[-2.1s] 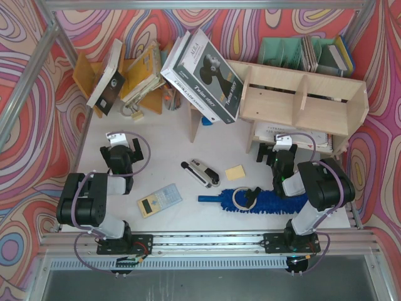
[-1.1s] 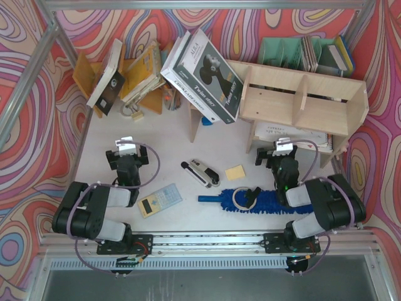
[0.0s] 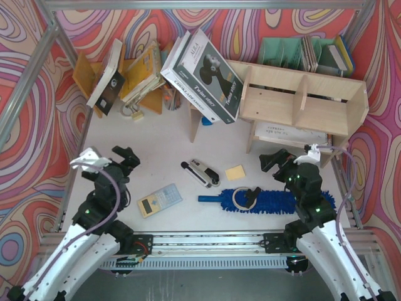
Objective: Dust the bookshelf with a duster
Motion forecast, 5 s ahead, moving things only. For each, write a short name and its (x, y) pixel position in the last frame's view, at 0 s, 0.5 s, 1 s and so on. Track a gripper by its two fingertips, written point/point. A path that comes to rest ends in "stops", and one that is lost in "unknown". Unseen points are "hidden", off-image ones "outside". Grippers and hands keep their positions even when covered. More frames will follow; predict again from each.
black clip: (253, 196) (253, 196) (253, 196) (253, 196) (253, 196) (253, 196) (253, 198) (254, 196) (256, 188) (258, 181) (259, 175)
robot's left gripper: (110, 162)/(128, 148) (118, 174)/(138, 162) (124, 179)/(145, 171) (126, 177)/(148, 171) stops
robot's right gripper: (261, 155)/(278, 163) (252, 176)/(270, 186) (244, 189)/(262, 198) (241, 190)/(257, 198) (244, 193)/(256, 200) (246, 191)/(256, 197) (248, 192)/(257, 197) (249, 191)/(257, 196) (252, 182)/(259, 187) (255, 173)/(263, 178) (255, 168)/(263, 173)

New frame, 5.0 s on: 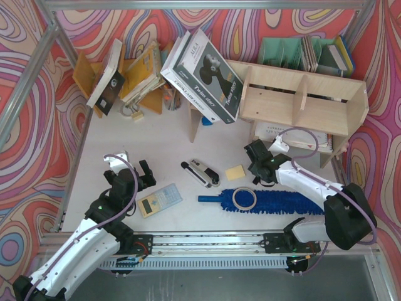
robot's right gripper: (255, 168)/(263, 173) (251, 165)/(266, 174) (237, 178)/(250, 181) (233, 192)/(241, 193) (231, 195)/(237, 196) (231, 197)/(236, 197) (232, 197)/(235, 197) (234, 192)/(237, 193) (234, 190)/(237, 190) (232, 192)/(236, 193) (231, 193)/(236, 193)

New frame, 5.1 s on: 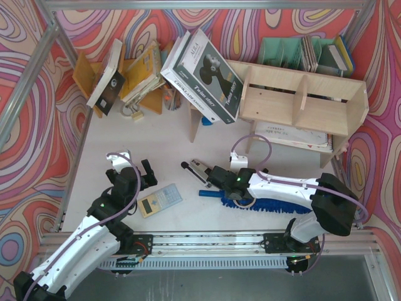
tape ring: (244, 197) (245, 193) (246, 189) (240, 180) (242, 180) (241, 182) (243, 179) (243, 174) hidden (242, 176) (242, 175)
robot's right gripper: (231, 192)/(236, 193) (233, 190)/(235, 190) (233, 184)/(237, 184) (229, 180)/(233, 180) (228, 179)/(233, 179) (229, 181)/(232, 181) (232, 174)/(234, 175) (231, 167)/(239, 168) (228, 171)/(242, 176) (247, 190)/(260, 203) (247, 190)/(259, 206)

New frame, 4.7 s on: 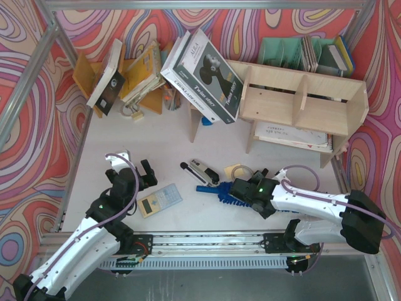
blue duster: (268, 198) (268, 198) (269, 196) (275, 196) (279, 189) (282, 180) (281, 178) (277, 173) (285, 168) (292, 166) (296, 157)
robot's left gripper: (131, 176)/(152, 171) (131, 177)/(153, 171) (135, 177)/(157, 173) (165, 166)/(188, 170) (206, 171)/(226, 184) (218, 180)/(233, 197) (220, 185)/(228, 195) (225, 196)/(229, 202) (225, 199)/(229, 205) (225, 201)/(229, 207) (225, 194)/(229, 201)
robot's right gripper: (247, 190)/(261, 206) (249, 192)/(260, 207) (254, 196)/(258, 202) (266, 199)/(266, 200) (272, 191)/(272, 191) (273, 181)/(273, 181) (275, 179)/(275, 179) (274, 176)/(274, 176) (276, 166)/(284, 181) (283, 154)/(292, 170) (287, 151)/(289, 154)

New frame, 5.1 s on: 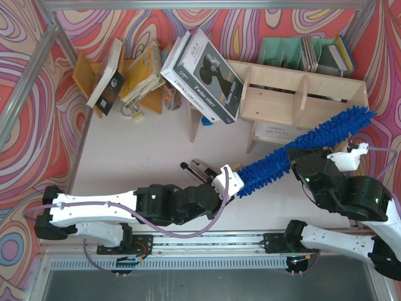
blue duster: (296, 154) (296, 152) (299, 150) (295, 141) (280, 105) (237, 67) (218, 72) (220, 82) (224, 93) (214, 85) (212, 82)
robot's left gripper: (225, 192)/(230, 199) (223, 185)/(233, 198) (228, 190)/(233, 198) (228, 193)/(232, 199) (221, 170)/(227, 176) (201, 141)/(209, 144) (188, 144)/(196, 146) (194, 153)/(202, 155) (197, 159)/(204, 162) (176, 149)/(184, 150) (196, 159)/(203, 161)
robot's right gripper: (289, 149)/(290, 152) (290, 148)/(291, 151) (291, 146)/(293, 149) (290, 141)/(295, 152) (290, 124)/(304, 136) (256, 139)/(280, 142) (253, 159)/(276, 160) stops

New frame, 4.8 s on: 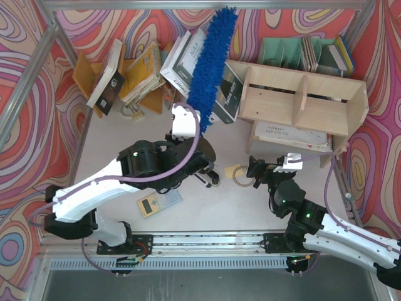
blue duster: (207, 79) (217, 85) (212, 80) (215, 81) (230, 92) (212, 80) (222, 85) (219, 86) (211, 75) (216, 61) (230, 79)
robot's left gripper: (185, 151)/(192, 152) (199, 160)/(206, 162) (173, 147)/(181, 148) (197, 154)/(204, 157) (202, 156)/(209, 158) (189, 150)/(197, 151) (199, 151)/(206, 154) (174, 144)/(181, 149) (158, 125)/(163, 129) (155, 104)/(160, 109) (166, 115)/(170, 121)

